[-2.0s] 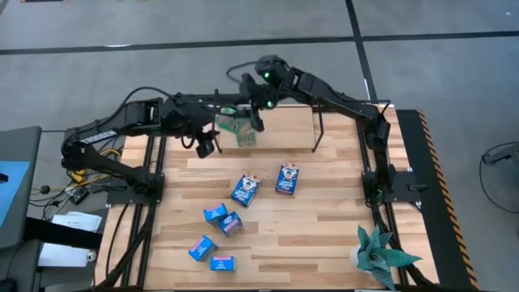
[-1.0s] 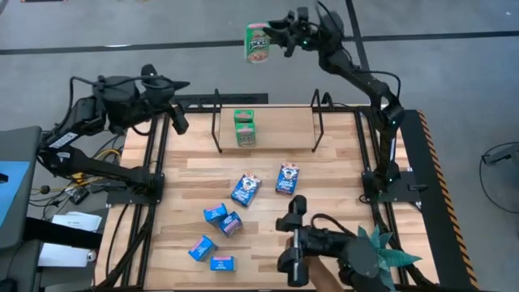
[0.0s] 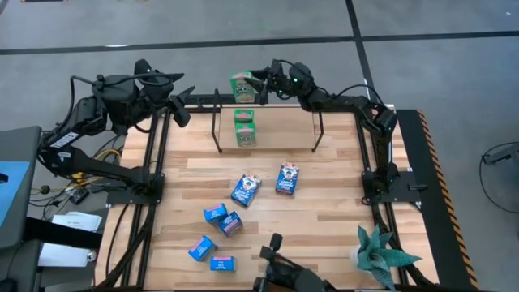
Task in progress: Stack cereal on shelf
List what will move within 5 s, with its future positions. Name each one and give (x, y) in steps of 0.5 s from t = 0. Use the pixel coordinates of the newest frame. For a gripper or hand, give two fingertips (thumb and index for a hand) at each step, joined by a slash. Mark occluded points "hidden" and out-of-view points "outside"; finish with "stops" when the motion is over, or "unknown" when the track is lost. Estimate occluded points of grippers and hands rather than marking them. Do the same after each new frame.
green cereal box: (243, 88) (243, 92) (243, 96) (243, 100) (245, 99) (246, 97) (246, 98) (245, 99) (245, 101) stops
hand on the right: (270, 290)/(272, 281) (270, 290)/(271, 280) (270, 289)/(271, 280) (270, 289)/(271, 280) (270, 286)/(272, 278) (272, 284)/(273, 275) (272, 284)/(273, 275) (272, 284)/(274, 274) (272, 284)/(274, 274) (273, 283)/(274, 272) (273, 281)/(275, 269)
robot's right gripper: (245, 78)/(248, 72) (249, 79)/(252, 73) (251, 79)/(254, 74) (245, 93)/(248, 87) (246, 94)/(249, 88) (248, 90)/(250, 85) (248, 91)/(250, 85) (247, 92)/(249, 86) (248, 92)/(250, 88) (248, 93)/(250, 88) (247, 98)/(248, 91)

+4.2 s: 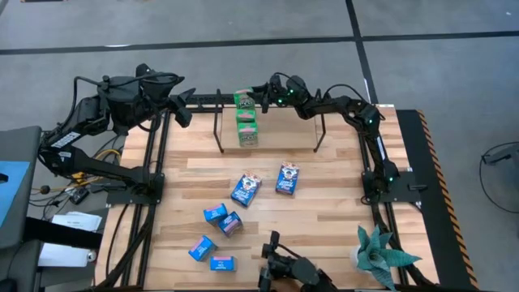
hand on the right: (272, 284)/(274, 273) (273, 282)/(275, 271) (273, 281)/(275, 269) (272, 280)/(274, 268) (273, 280)/(275, 268) (272, 280)/(275, 268) (270, 280)/(272, 265) stops
robot's left gripper: (185, 76)/(195, 86) (185, 76)/(195, 86) (185, 77)/(195, 87) (185, 77)/(195, 87) (185, 77)/(195, 87) (183, 76)/(194, 86) (187, 70)/(198, 77) (234, 86)/(240, 93) (231, 73)/(237, 81) (238, 83)/(243, 92) (238, 84)/(242, 94)

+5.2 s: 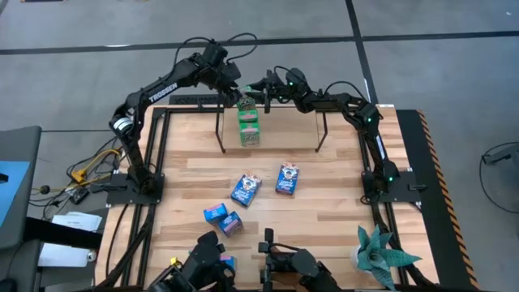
hand on the right: (272, 277)/(274, 262) (272, 277)/(274, 262) (272, 277)/(274, 262) (273, 277)/(275, 262) (272, 278)/(274, 263) (272, 278)/(274, 263) (276, 276)/(277, 260) (282, 271)/(283, 243) stops
hand on the left: (216, 284)/(206, 267) (217, 282)/(207, 265) (217, 283)/(207, 265) (217, 285)/(207, 266) (217, 286)/(207, 267) (217, 286)/(207, 267) (216, 286)/(207, 268) (221, 288)/(209, 264) (223, 287)/(211, 262) stops
robot's left gripper: (238, 86)/(243, 96) (239, 89)/(243, 98) (239, 90)/(243, 97) (240, 91)/(243, 97) (240, 93)/(243, 98) (240, 94)/(242, 98) (238, 95)/(240, 99) (242, 97)/(243, 101) (243, 98)/(244, 103) (244, 98)/(246, 103) (245, 97)/(247, 106)
robot's right gripper: (246, 93)/(247, 87) (246, 93)/(247, 87) (247, 93)/(247, 87) (247, 94)/(247, 88) (247, 95)/(247, 89) (247, 95)/(247, 89) (248, 95)/(248, 86) (253, 82)/(254, 72) (254, 83)/(255, 72) stops

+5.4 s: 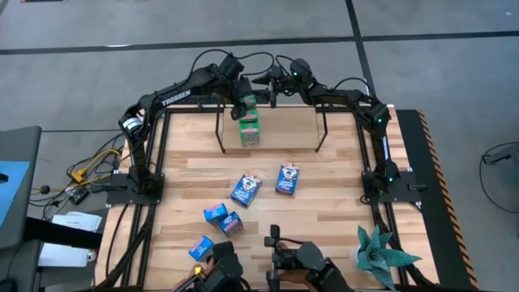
hand on the right: (279, 275)/(281, 243) (276, 278)/(278, 247) (274, 280)/(276, 250) (272, 283)/(274, 254) (272, 283)/(275, 254) outside outside outside outside outside outside
hand on the left: (225, 286)/(212, 259) (223, 287)/(209, 262) (221, 289)/(204, 267) (221, 290)/(201, 270) (221, 290)/(201, 271) outside outside outside outside outside outside
robot's left gripper: (245, 96)/(248, 107) (243, 93)/(246, 104) (243, 81)/(248, 92) (242, 82)/(247, 91) (242, 82)/(246, 91) (233, 87)/(236, 97) (211, 115)/(212, 126) (203, 139)/(204, 151) (215, 143)/(217, 153) (210, 160)/(210, 170) (197, 187)/(196, 198)
robot's right gripper: (251, 91)/(252, 81) (250, 93)/(251, 83) (247, 91)/(248, 86) (247, 95)/(247, 94) (247, 96)/(247, 94) (264, 86)/(265, 81) (290, 144)/(285, 131) (293, 164)/(293, 164) (296, 172)/(296, 172) (286, 189)/(286, 188) (280, 199)/(281, 195)

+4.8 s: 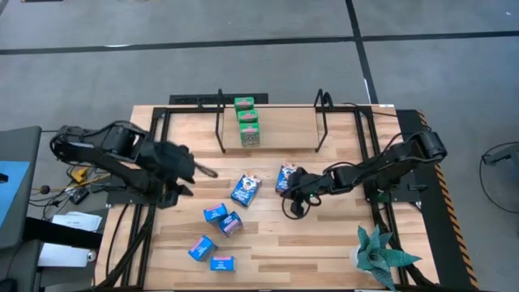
robot's left gripper: (195, 184)/(194, 194) (198, 205)/(198, 219) (205, 198)/(210, 216) (209, 204)/(214, 222) stops
robot's right gripper: (280, 197)/(281, 195) (283, 206)/(285, 197) (289, 215)/(289, 206) (293, 218)/(293, 211) (293, 215)/(292, 209) stops

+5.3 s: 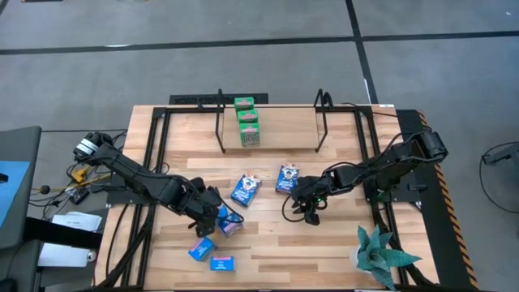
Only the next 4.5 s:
light blue cereal box: (217, 216) (217, 216) (217, 216) (217, 216) (217, 215) (217, 209) (220, 182) (234, 131) (243, 81) (262, 76)
robot's left gripper: (211, 201)/(215, 220) (210, 202)/(214, 221) (211, 205)/(214, 224) (211, 206)/(214, 221) (211, 208)/(213, 219) (210, 204)/(212, 213) (210, 183)/(213, 192) (223, 128)/(228, 136) (229, 74)/(234, 83) (251, 69)/(253, 78)

